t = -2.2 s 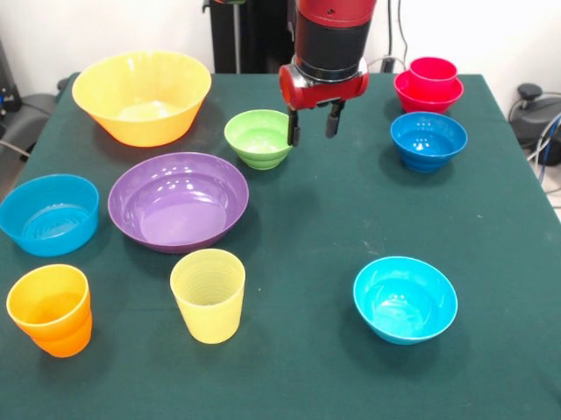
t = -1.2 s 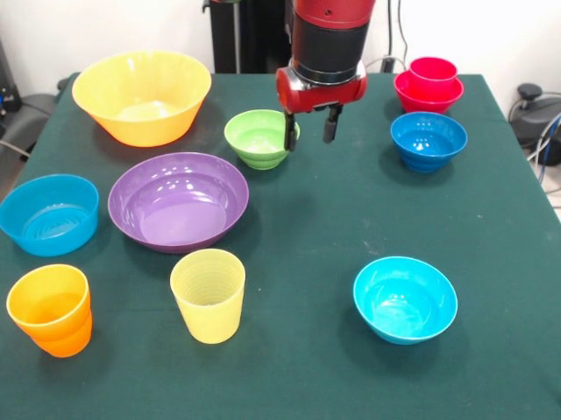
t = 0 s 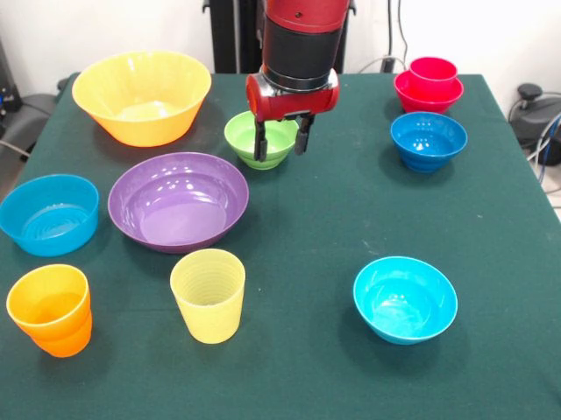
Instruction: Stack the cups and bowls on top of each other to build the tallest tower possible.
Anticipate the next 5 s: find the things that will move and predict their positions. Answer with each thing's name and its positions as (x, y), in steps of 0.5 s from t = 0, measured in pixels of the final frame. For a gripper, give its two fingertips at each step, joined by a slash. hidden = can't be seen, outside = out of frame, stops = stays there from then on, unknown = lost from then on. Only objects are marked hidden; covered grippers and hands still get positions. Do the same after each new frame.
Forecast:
gripper: (298, 154)/(269, 159) (309, 159)/(280, 164) (308, 153)/(279, 158) (295, 146)/(266, 151) (285, 131)/(256, 135) (285, 112)/(255, 116) (297, 105)/(270, 109) (304, 100)/(278, 105) (303, 102)/(278, 107) (309, 104)/(284, 109) (317, 106)/(294, 112)

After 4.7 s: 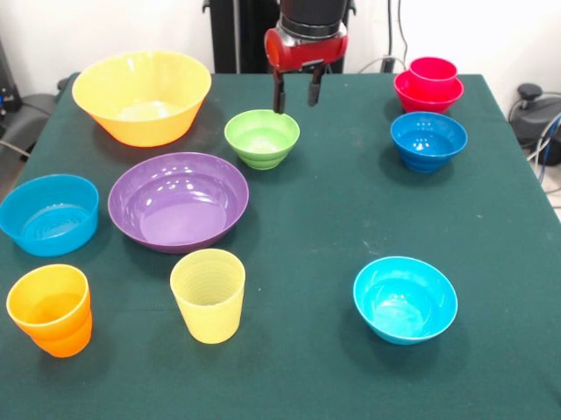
small green bowl: (262, 138) (262, 138) (262, 138) (264, 137) (269, 134) (276, 129) (277, 128) (276, 127) (278, 128) (282, 132) (285, 133)
gripper: (312, 105)/(288, 111) (319, 107)/(296, 114) (320, 109)/(297, 116) (316, 114)/(293, 121) (324, 115)/(301, 124) (335, 117)/(312, 126) (335, 117)/(313, 127) (333, 118)/(310, 127) (331, 123)/(308, 132) (330, 131)/(306, 140) (330, 133)/(305, 141)

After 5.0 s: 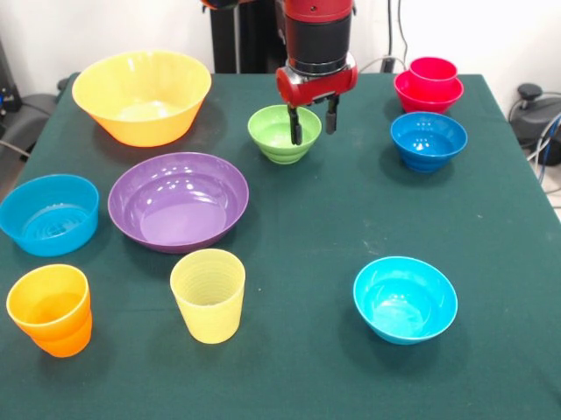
gripper: (330, 133)/(305, 141) (330, 133)/(305, 141) (329, 133)/(305, 141) (326, 131)/(302, 139) (318, 125)/(293, 132) (315, 120)/(290, 127) (319, 121)/(295, 128) (324, 122)/(301, 129) (323, 123)/(300, 130) (319, 123)/(297, 130) (317, 121)/(295, 127)

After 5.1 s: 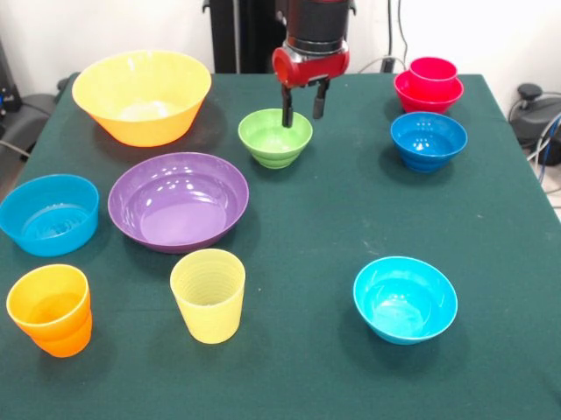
small green bowl: (275, 137) (275, 137) (275, 137) (278, 136) (280, 132) (277, 125) (275, 125) (272, 129) (272, 133) (280, 136) (287, 132)
gripper: (317, 118)/(295, 124) (319, 106)/(298, 112) (319, 108)/(297, 114) (316, 109)/(294, 116) (317, 109)/(296, 116) (306, 113)/(306, 113) (306, 113)/(306, 113) (306, 114)/(306, 114) (308, 115)/(308, 115) (313, 112)/(313, 112) (319, 108)/(319, 108)

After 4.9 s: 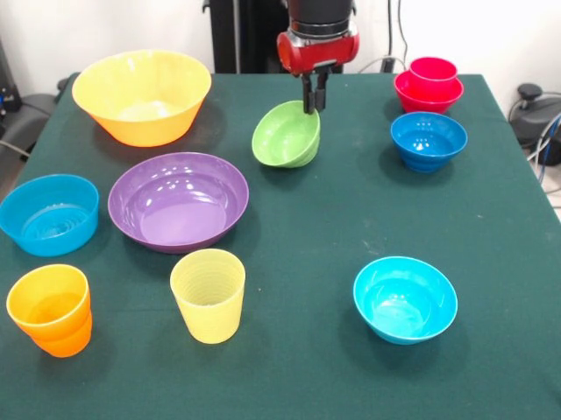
small green bowl: (287, 135) (288, 123) (294, 112) (300, 99) (304, 87) (304, 79) (307, 82) (318, 89) (323, 91) stops
gripper: (319, 110)/(319, 110) (320, 100)/(320, 100) (323, 89)/(323, 89) (330, 75)/(330, 75) (333, 62)/(333, 62) (333, 55)/(333, 55) (335, 52)/(335, 52) (347, 49)/(326, 55) (348, 49)/(326, 54) (338, 50)/(315, 55) (339, 63)/(316, 68)

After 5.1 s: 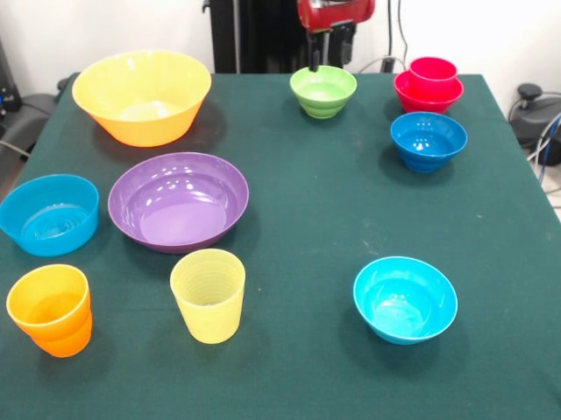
gripper: (343, 63)/(319, 69) (382, 59)/(358, 65) (396, 59)/(371, 66) (396, 61)/(372, 69) (396, 63)/(373, 71) (397, 64)/(375, 73) (399, 63)/(377, 72) (406, 59)/(383, 67) (434, 44)/(409, 51) (464, 48)/(440, 57) (469, 68)/(445, 77)

